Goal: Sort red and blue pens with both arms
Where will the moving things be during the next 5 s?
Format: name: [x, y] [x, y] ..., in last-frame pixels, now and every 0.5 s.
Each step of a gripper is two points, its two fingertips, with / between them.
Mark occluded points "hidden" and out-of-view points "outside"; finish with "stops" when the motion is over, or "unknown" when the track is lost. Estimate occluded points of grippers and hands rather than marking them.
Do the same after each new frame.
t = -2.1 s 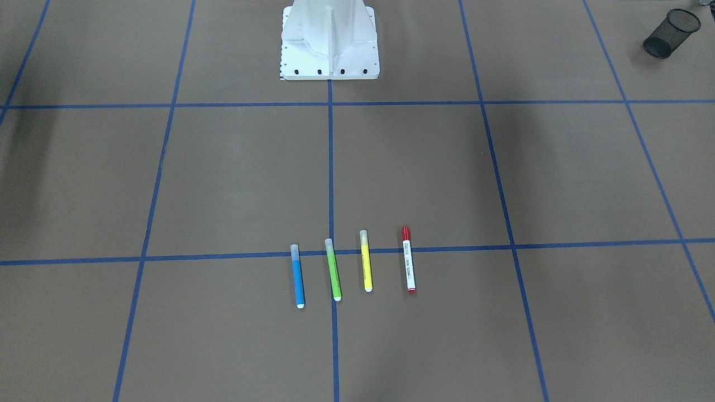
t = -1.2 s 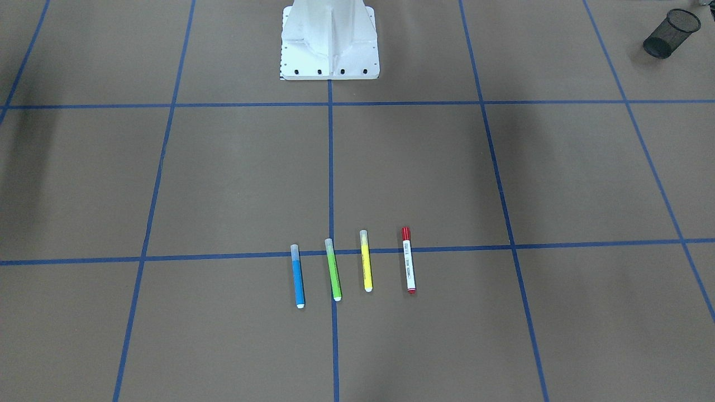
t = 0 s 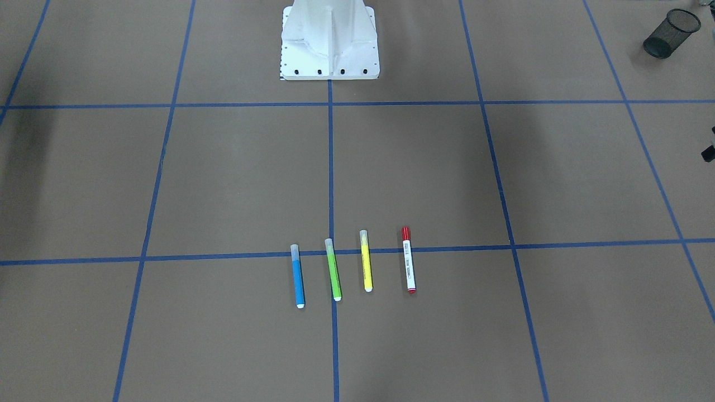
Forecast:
right gripper: outside outside [536, 194]/[559, 193] [455, 214]/[477, 213] [425, 234]/[447, 234] [404, 248]/[425, 248] [401, 248]/[421, 248] [400, 248]/[418, 248] [401, 247]/[415, 247] stops

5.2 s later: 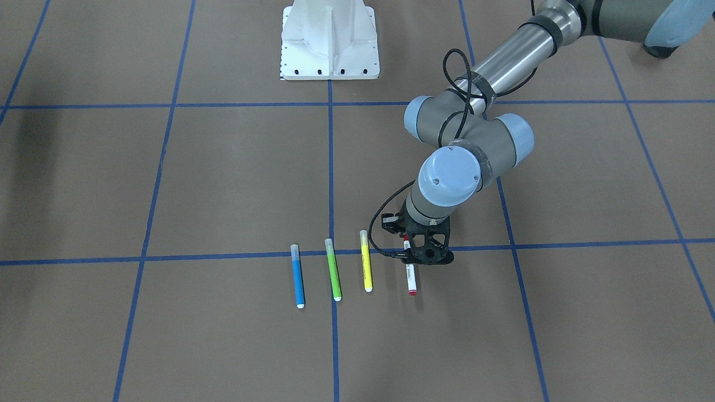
red and white pen: [409, 262] [434, 254] [509, 211] [589, 164] [656, 125] hidden hidden hidden hidden [701, 2] [701, 5]
right gripper: [403, 247]/[412, 247] [430, 238]/[439, 238] [506, 193]/[515, 194] [588, 145]/[597, 146] [657, 105]/[666, 106] outside outside outside outside outside outside

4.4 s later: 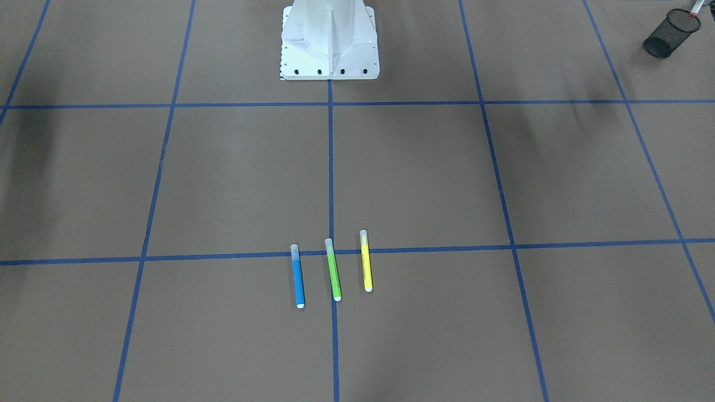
red and white pen: [702, 1] [701, 5] [700, 8] [695, 6] [693, 5] [691, 4] [688, 9] [684, 20] [679, 31] stops

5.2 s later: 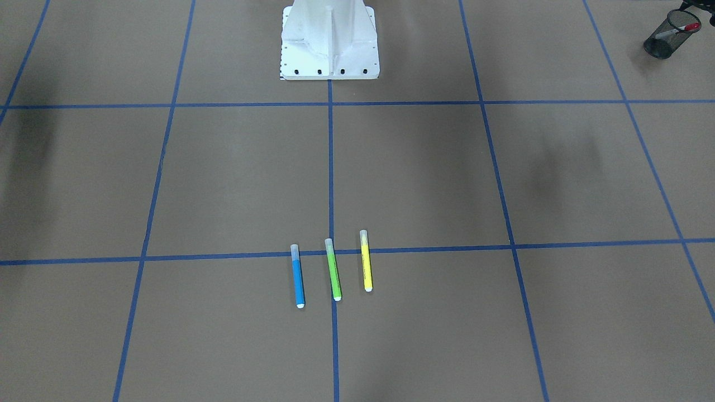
left gripper: outside outside outside outside outside [70, 204]/[101, 202] [107, 216]/[137, 214] [178, 240]/[208, 238] [248, 263]/[277, 261] [268, 265]/[295, 264] [281, 267]/[306, 266]

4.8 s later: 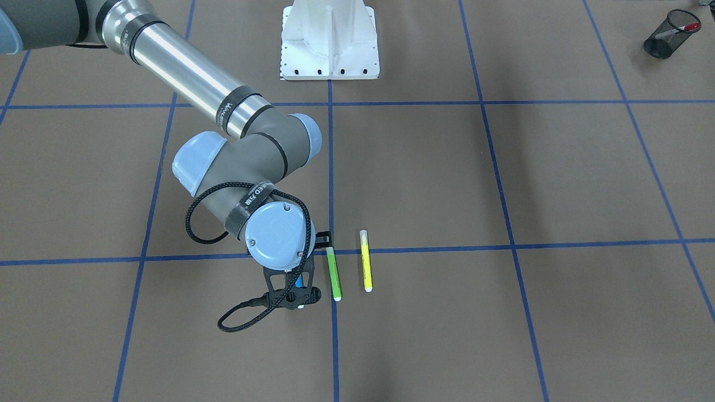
blue pen: [297, 276] [297, 276] [297, 276] [297, 276] [297, 276] [297, 276] [297, 276] [297, 276] [297, 276] [296, 276] [282, 274]
left gripper: [280, 267]/[306, 266] [282, 267]/[307, 266] [284, 267]/[307, 266] [285, 268]/[307, 267] [285, 270]/[307, 268] [286, 268]/[306, 268] [287, 266]/[305, 265] [288, 263]/[304, 263] [289, 262]/[302, 262] [290, 262]/[301, 262] [276, 259]/[285, 259]

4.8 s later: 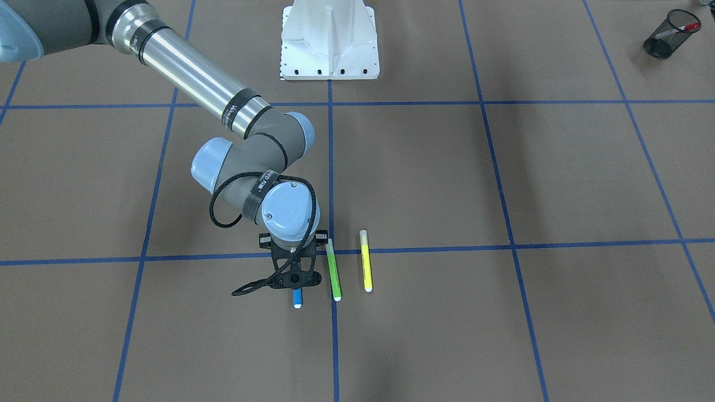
blue pen: [296, 276] [260, 271] [224, 267] [163, 259] [51, 243] hidden hidden hidden hidden hidden hidden
left gripper: [290, 261]/[299, 261] [254, 255]/[264, 255] [218, 249]/[228, 249] [156, 240]/[166, 239] [40, 224]/[50, 222] outside outside outside outside outside outside

